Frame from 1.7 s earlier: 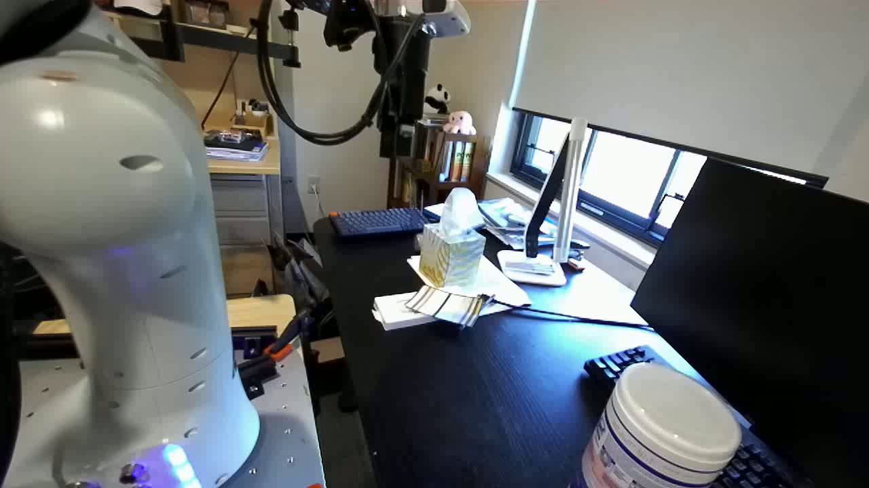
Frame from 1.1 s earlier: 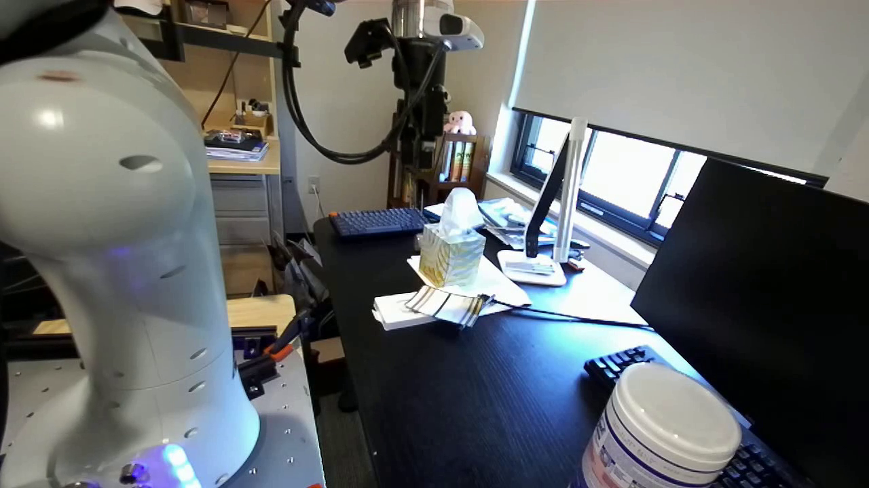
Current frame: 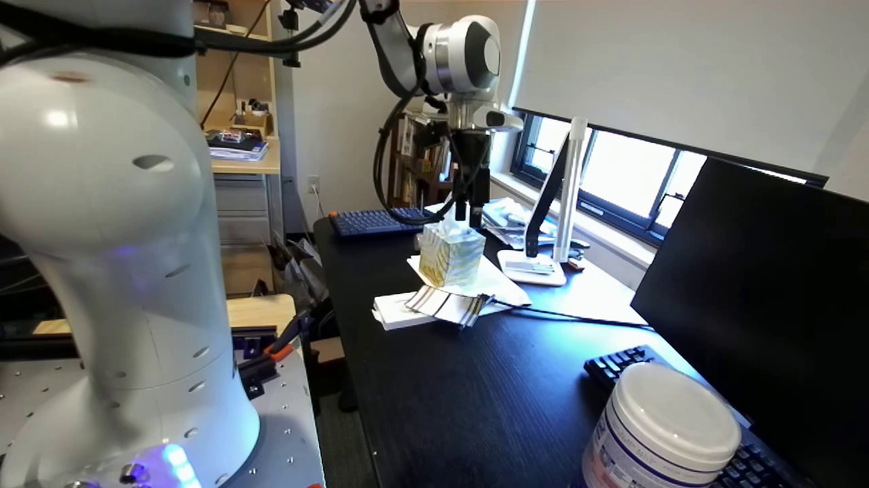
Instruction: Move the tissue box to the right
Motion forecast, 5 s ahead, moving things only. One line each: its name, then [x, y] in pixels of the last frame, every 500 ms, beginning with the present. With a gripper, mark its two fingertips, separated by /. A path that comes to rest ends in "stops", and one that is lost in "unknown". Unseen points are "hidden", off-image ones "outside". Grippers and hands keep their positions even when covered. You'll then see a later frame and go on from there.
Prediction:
yellow patterned tissue box: [451, 253] [451, 253] [451, 253] [451, 253] [451, 253] [451, 253] [451, 253] [451, 253] [452, 253] [454, 249] [477, 239]
gripper: [475, 227]/[462, 221] [477, 236]/[463, 229] [484, 237]/[467, 229] [482, 238]/[465, 229] [475, 238]/[458, 227] [474, 238]/[457, 226] [474, 240]/[456, 227] [472, 251]/[455, 237] [474, 256]/[463, 246] [470, 254]/[467, 251] [484, 241]/[484, 240]

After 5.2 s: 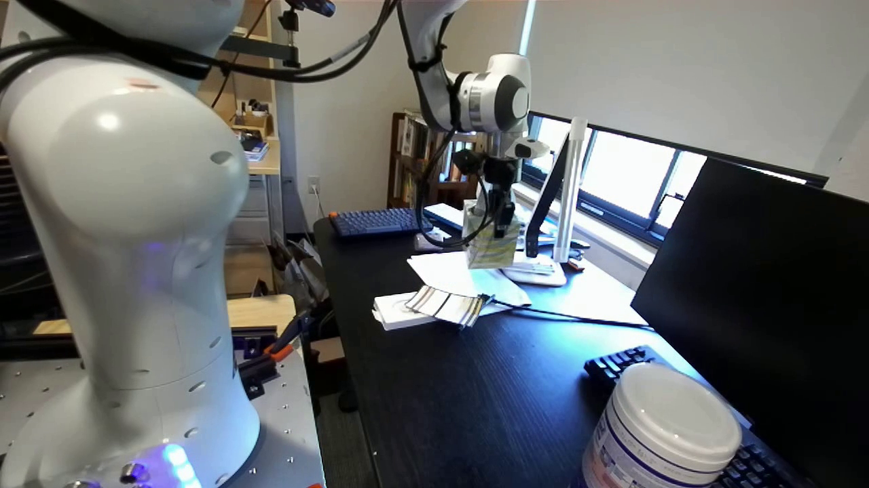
yellow patterned tissue box: [490, 235] [495, 259] [504, 268] [536, 297] [534, 331] [533, 355] [545, 392] [546, 398] [540, 407] [545, 406] [553, 405]
gripper: [500, 238]/[499, 237] [497, 260]/[497, 259] [499, 259]/[499, 258] [540, 302]/[541, 301] [517, 348]/[520, 347] [511, 352]/[514, 351] [514, 390]/[517, 389] [508, 397]/[511, 396] [498, 395]/[521, 393] [496, 389]/[542, 383] [505, 401]/[551, 391]

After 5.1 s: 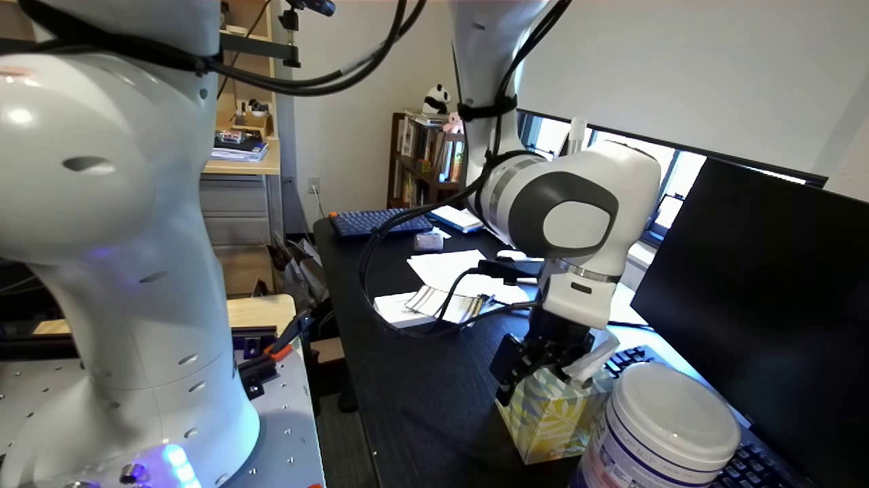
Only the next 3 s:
gripper: [504, 401]/[550, 392] [497, 412]/[531, 392] [509, 427]/[531, 396] [517, 425]/[540, 395] [524, 399]/[549, 369] [530, 361]/[556, 330] [497, 293]/[520, 269]

